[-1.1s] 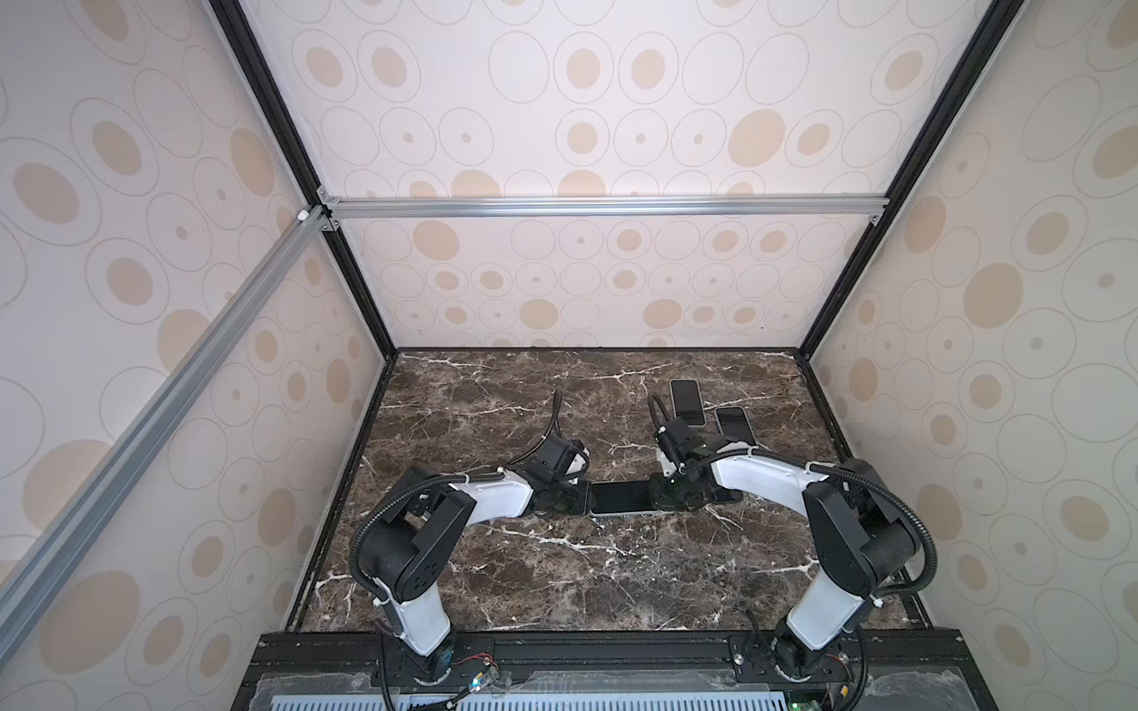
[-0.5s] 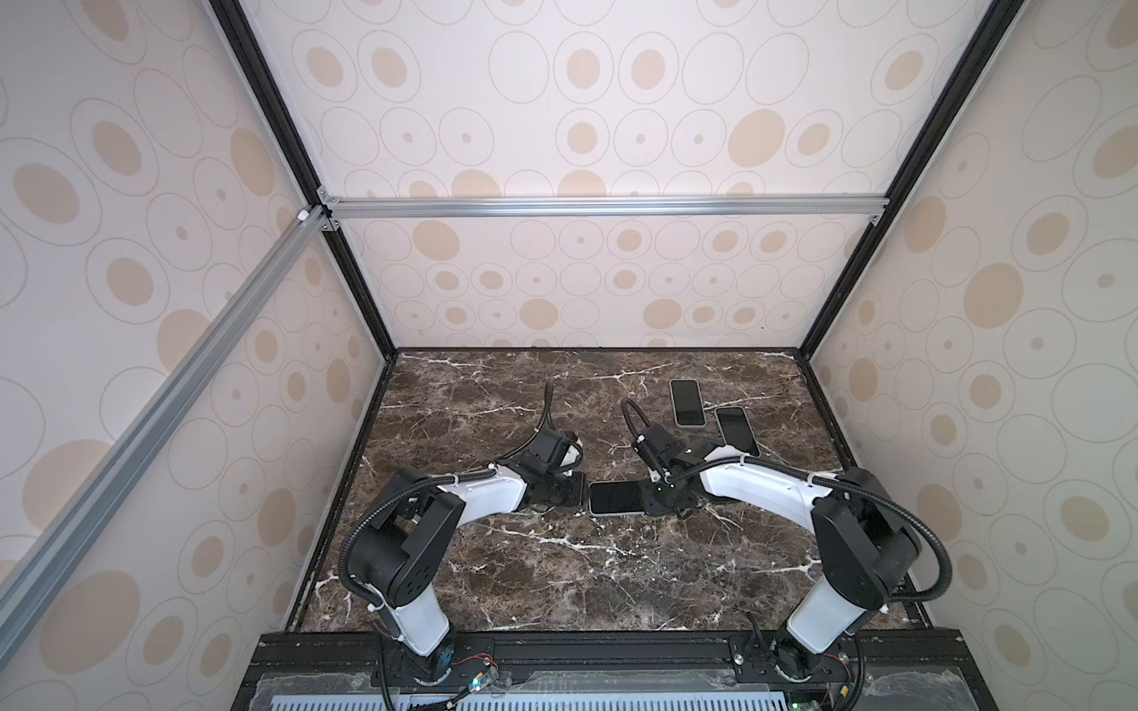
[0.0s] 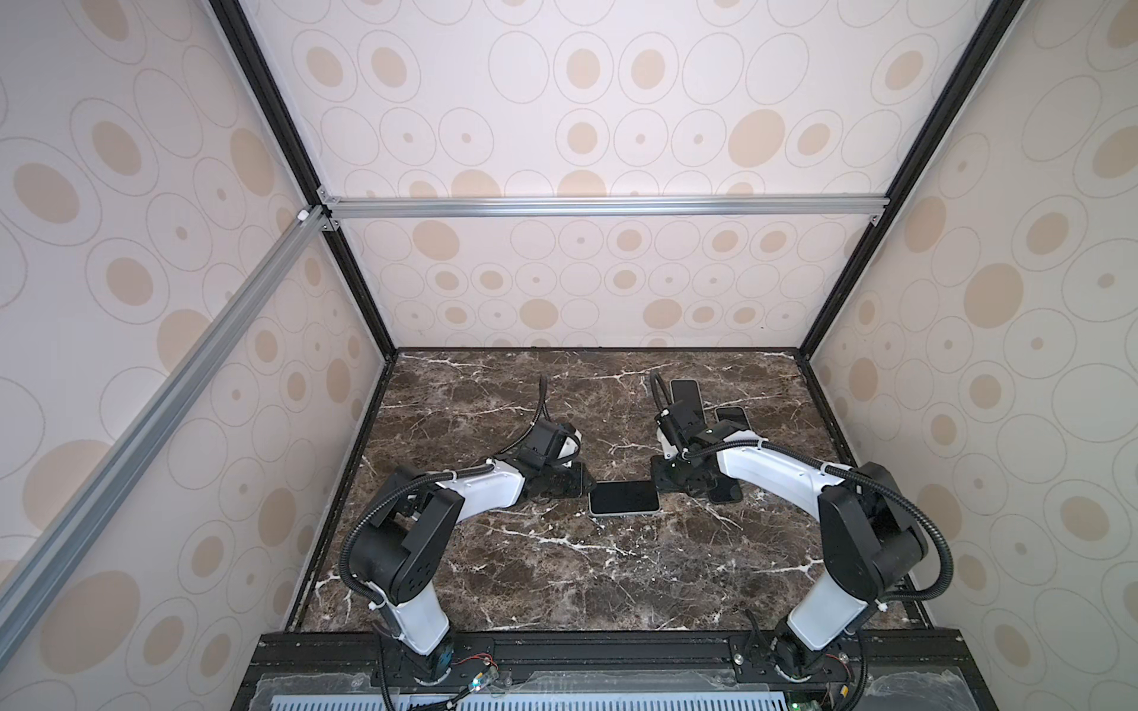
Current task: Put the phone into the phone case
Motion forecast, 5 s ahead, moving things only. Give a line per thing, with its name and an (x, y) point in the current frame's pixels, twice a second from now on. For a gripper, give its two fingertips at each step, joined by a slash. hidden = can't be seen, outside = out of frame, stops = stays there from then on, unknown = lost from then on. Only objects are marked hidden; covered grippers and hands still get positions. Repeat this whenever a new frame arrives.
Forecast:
black smartphone: (624, 498) (624, 498) (624, 498) (624, 498) (625, 498) (626, 499) (628, 499) (628, 507) (628, 514) (625, 522) (633, 508)
light-edged phone case: (624, 498) (624, 498) (624, 498) (624, 498) (625, 498) (626, 499) (628, 499) (628, 507) (628, 514) (625, 522) (633, 508)
robot's left gripper: (588, 485)/(596, 484) (588, 490)/(595, 489) (590, 493)/(595, 492) (592, 493)/(595, 493) (591, 494)/(595, 493) (590, 493)/(594, 492) (595, 495)/(598, 494) (592, 492)/(598, 491) (569, 449)/(585, 450) (561, 444)/(578, 446) (548, 432)/(567, 434)
robot's right gripper: (653, 482)/(661, 482) (652, 487)/(656, 487) (650, 482)/(654, 482) (651, 485)/(653, 485) (649, 488)/(652, 488) (647, 486)/(650, 486) (619, 466)/(620, 466) (615, 470)/(619, 470) (615, 504)/(642, 493) (611, 537)/(637, 515) (614, 533)/(642, 517)

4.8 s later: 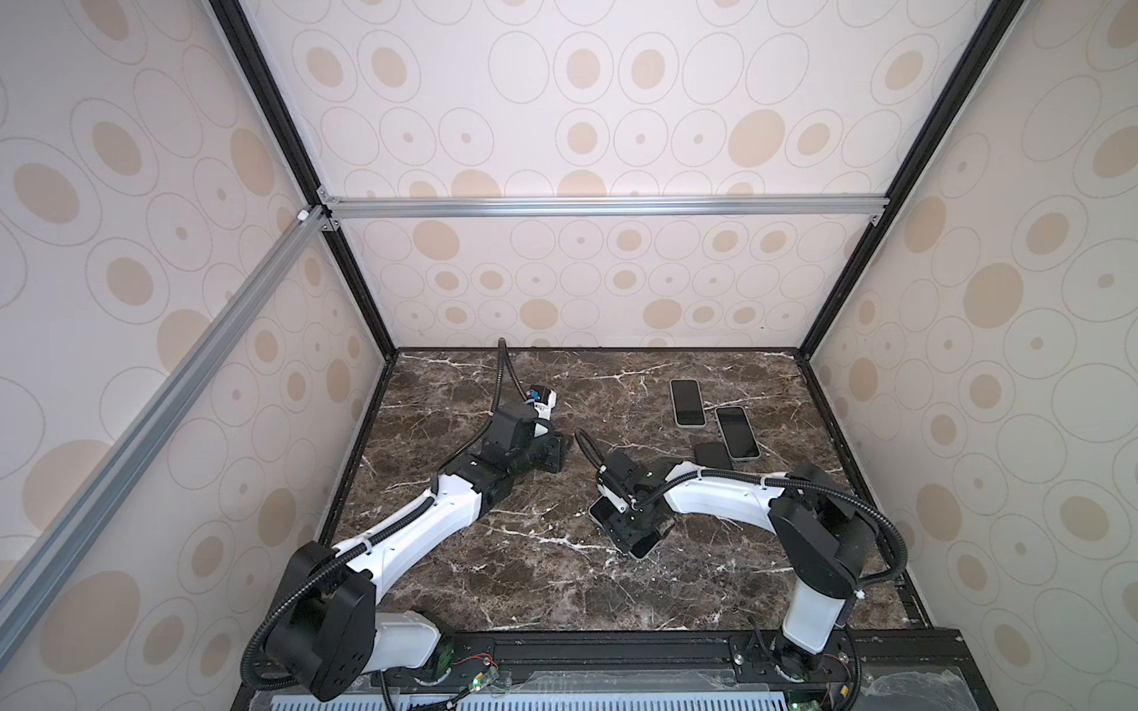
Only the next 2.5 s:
black smartphone: (624, 526) (645, 480) (649, 470) stops
light-edged phone case: (624, 526) (645, 480) (649, 470) stops
robot's left gripper: (554, 435)/(572, 438) (536, 425)/(556, 426) (448, 414)/(483, 403) (416, 431)/(454, 420) (422, 427)/(461, 421) (412, 423)/(456, 417)
robot's right gripper: (613, 540)/(639, 519) (626, 487)/(657, 481) (663, 425)/(707, 424) (721, 460)/(764, 459) (725, 443)/(768, 444) (725, 443)/(768, 444)

